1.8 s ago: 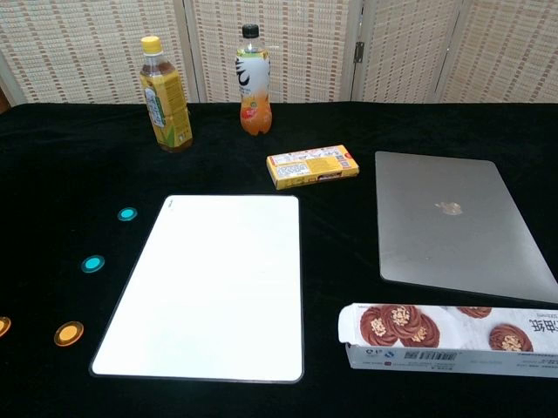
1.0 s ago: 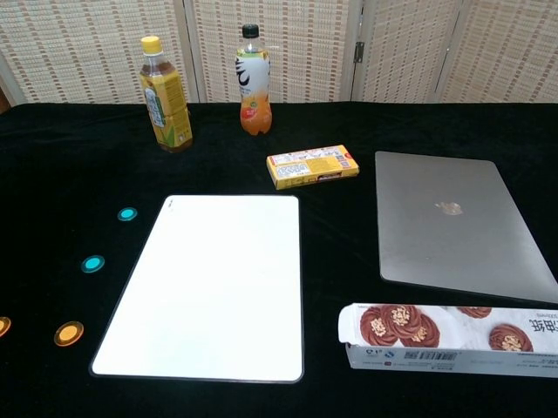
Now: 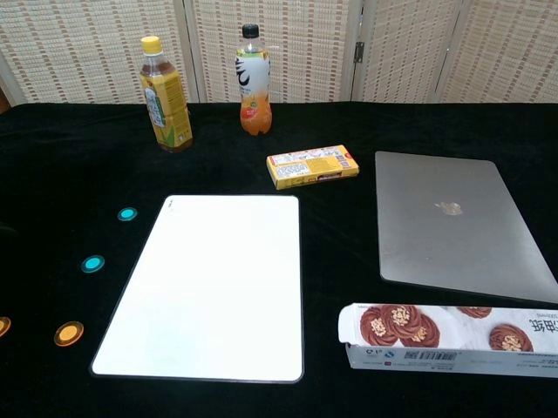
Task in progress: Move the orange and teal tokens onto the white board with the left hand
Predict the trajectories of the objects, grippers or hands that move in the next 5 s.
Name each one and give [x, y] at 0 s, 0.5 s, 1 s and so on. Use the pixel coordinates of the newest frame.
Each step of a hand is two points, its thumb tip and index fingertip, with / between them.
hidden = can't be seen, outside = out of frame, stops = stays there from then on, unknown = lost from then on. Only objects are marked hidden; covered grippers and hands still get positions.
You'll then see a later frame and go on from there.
orange round token: [0, 327] [0, 327] [0, 327] [1, 326] [4, 321] [16, 295] [69, 277] [157, 274] [188, 275] stops
left robot hand: outside [0, 334]/[11, 303] [0, 338]/[8, 313] [0, 337]/[11, 313] [1, 332]/[17, 309] [8, 307]/[30, 285] [58, 289]/[84, 269] [142, 280]/[172, 260] [141, 276]/[176, 255] [86, 295]/[119, 275] [51, 332]/[86, 306]

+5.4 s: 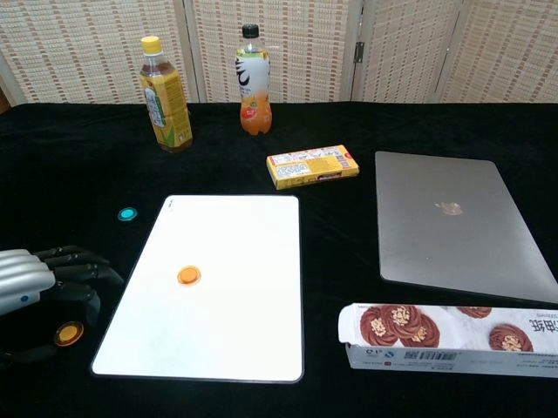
orange round token: [69, 334] [69, 334] [70, 332] [84, 307] [129, 276] [152, 266] [154, 271] stops
left robot hand: [55, 349]/[92, 324] [55, 347]/[87, 323] [57, 344]/[86, 322] [71, 318]/[100, 298] [118, 286]/[144, 270] [142, 276]/[165, 261] [143, 278]/[167, 263] [113, 272]/[139, 253] [83, 267]/[108, 246] [83, 274]/[106, 255] [84, 274]/[105, 256]

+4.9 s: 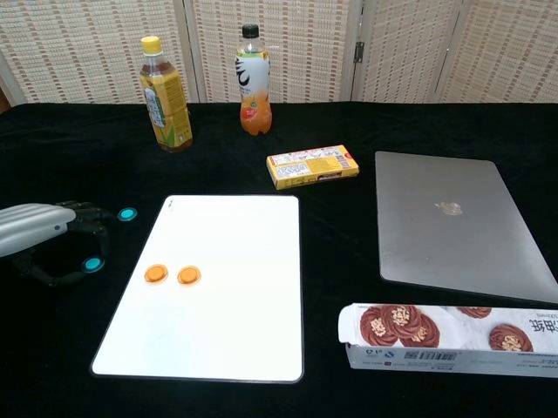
teal round token: [92, 264] [94, 263] [103, 257] [127, 246] [158, 236] [173, 236] stops
teal round token: [127, 214] [127, 214] [127, 214] [127, 214] [127, 214] [127, 214] [127, 214] [127, 214] [127, 215] [127, 216] [160, 212]
left robot hand: [84, 274]/[105, 256] [86, 273]/[105, 256] [94, 267]/[113, 251] [119, 257]/[137, 241] [151, 247]/[168, 231] [159, 230]/[186, 194] [127, 216]/[145, 196] [123, 219]/[138, 206] [121, 222]/[134, 209] [122, 223]/[134, 210] [154, 222]/[168, 206]

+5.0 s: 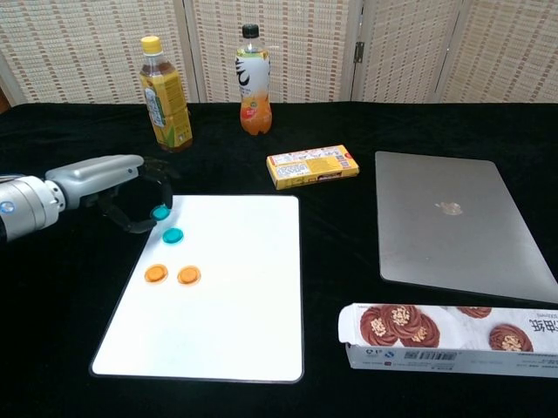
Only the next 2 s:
teal round token: [160, 212] [197, 227] [196, 233] [200, 239] [200, 239]
left robot hand: [154, 222]/[168, 206] [190, 237]/[206, 222] [190, 242]/[207, 225] [176, 227]/[198, 203] [98, 150]/[119, 114]

